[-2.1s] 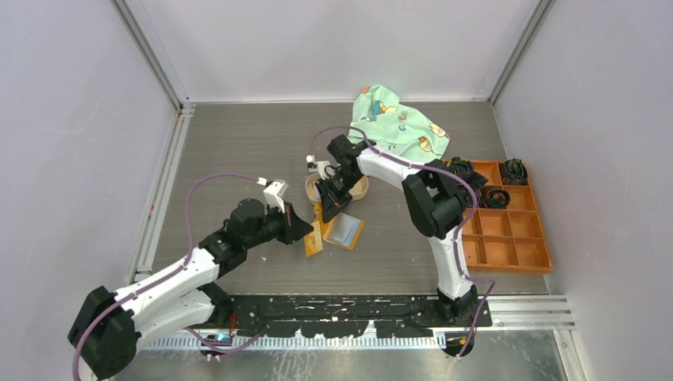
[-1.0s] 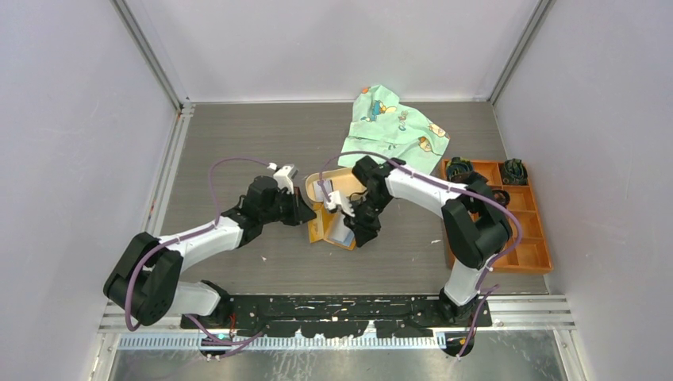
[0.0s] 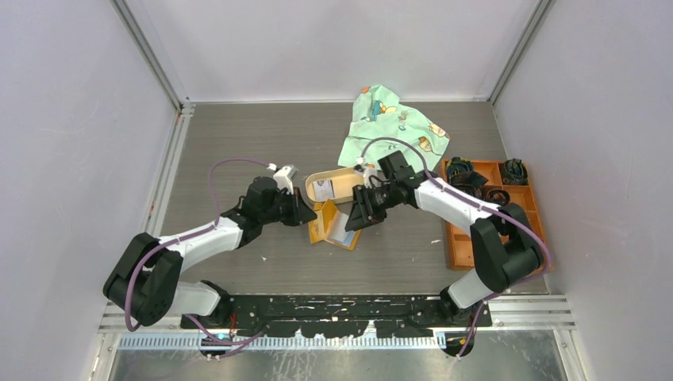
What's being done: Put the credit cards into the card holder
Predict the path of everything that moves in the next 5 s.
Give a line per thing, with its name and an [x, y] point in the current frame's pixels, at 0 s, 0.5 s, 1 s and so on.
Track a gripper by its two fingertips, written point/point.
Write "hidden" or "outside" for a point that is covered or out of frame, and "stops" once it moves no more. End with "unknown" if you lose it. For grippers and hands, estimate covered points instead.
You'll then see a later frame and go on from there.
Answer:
robot's right gripper: [347, 228]/[353, 227] [345, 223]/[355, 233] [339, 228]/[350, 239] [333, 221]/[340, 230] [324, 203]/[330, 210] [318, 207]/[323, 210] [315, 211]/[319, 213] [316, 208]/[322, 210] [340, 211]/[346, 206] [356, 224]/[363, 218] [338, 213]/[343, 204]

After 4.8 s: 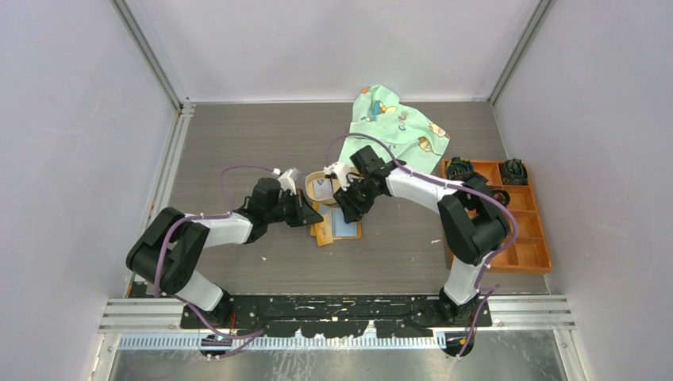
orange card holder: [335, 224] [333, 229] [331, 233] [329, 237] stops
robot's right gripper: [346, 221]/[352, 212] [337, 215]/[342, 205] [333, 227]/[335, 218] [337, 217]/[340, 206] [357, 243]/[355, 230] [355, 245]/[351, 231] stops

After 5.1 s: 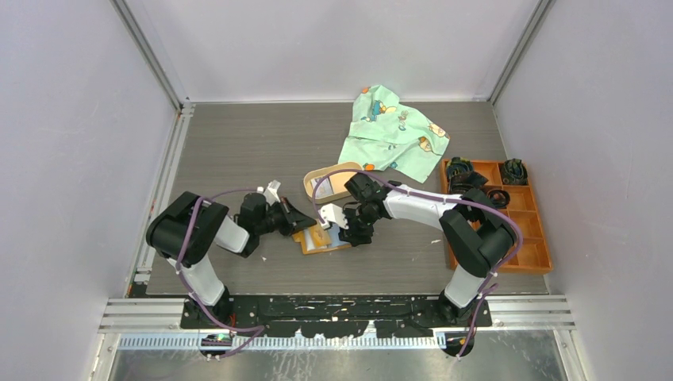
gold credit card: [321, 236] [322, 236] [323, 237] [324, 237] [325, 236] [326, 234] [326, 234] [327, 234] [327, 234] [330, 233] [335, 226]
robot's right gripper: [352, 245]/[350, 232] [352, 245]/[350, 232] [352, 245]/[350, 232] [352, 245]/[350, 232] [352, 245]/[350, 232] [355, 245]/[352, 228] [332, 237]/[331, 232] [310, 238]/[310, 236] [310, 234]/[309, 233] [315, 234]/[315, 233] [325, 228]/[325, 227]

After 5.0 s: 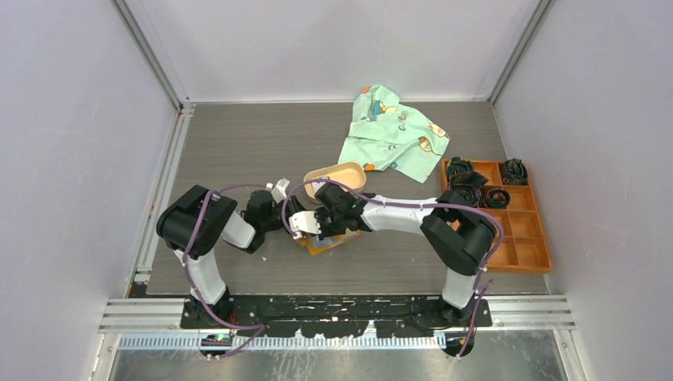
robot's left gripper: [320, 223]/[322, 221] [317, 217]/[320, 215] [302, 188]/[308, 188] [292, 198]/[301, 196] [323, 221]/[324, 221] [325, 235]/[327, 235] stops
robot's right gripper: [325, 228]/[325, 227] [326, 220]/[326, 216] [336, 193]/[348, 169] [353, 214]/[364, 201] [346, 215]/[354, 212] [341, 219]/[349, 216] [341, 221]/[347, 219] [341, 223]/[347, 222] [337, 224]/[341, 224] [342, 223]/[348, 222] [342, 220]/[348, 219]

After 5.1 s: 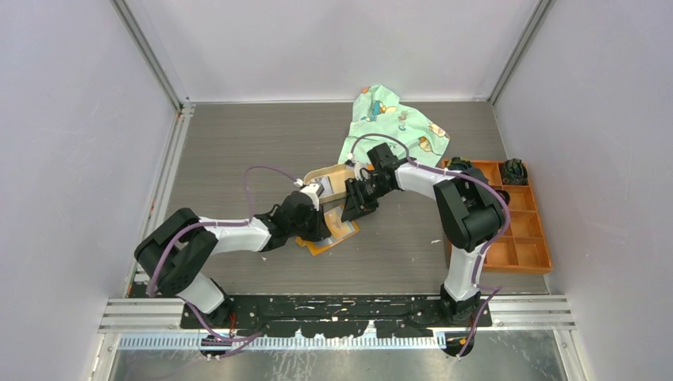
gold credit card: [335, 224] [335, 224] [334, 224] [332, 225] [331, 226] hidden [327, 233] stops
robot's left gripper: [329, 233]/[330, 233] [329, 233]/[330, 233] [328, 234]/[330, 234] [328, 234]/[330, 234] [327, 235]/[329, 235] [325, 237]/[327, 238] [323, 241]/[326, 241] [317, 239]/[320, 240] [304, 245]/[307, 245] [307, 244]/[309, 244] [310, 242]/[313, 242]
robot's right gripper: [342, 220]/[348, 220] [342, 224]/[348, 224] [338, 222]/[342, 223] [333, 223]/[338, 224] [329, 230]/[335, 231] [324, 229]/[330, 232] [318, 222]/[325, 228] [318, 223]/[324, 229] [313, 240]/[322, 242] stops

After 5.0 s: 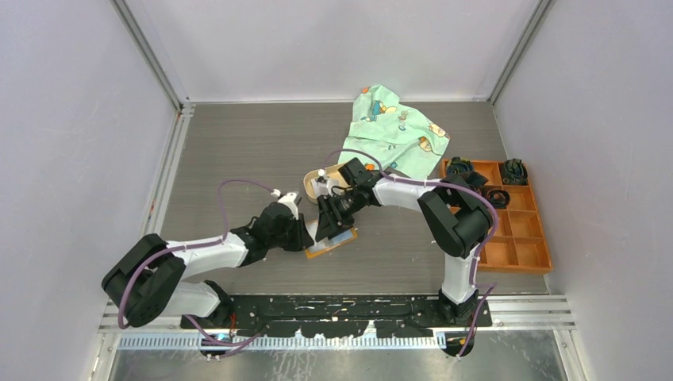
robot's left gripper: [311, 242]/[313, 242] [312, 240]/[314, 240] [301, 243]/[303, 243] [309, 241]/[312, 241] [301, 201]/[307, 199] [304, 194]/[311, 191] stops
robot's right gripper: [316, 240]/[325, 239] [315, 242]/[324, 241] [322, 234]/[331, 234] [334, 223]/[342, 221] [325, 177]/[335, 173] [321, 184]/[333, 183] [315, 181]/[324, 184] [317, 177]/[322, 180] [317, 188]/[322, 191] [319, 190]/[324, 192] [323, 192]/[324, 193]

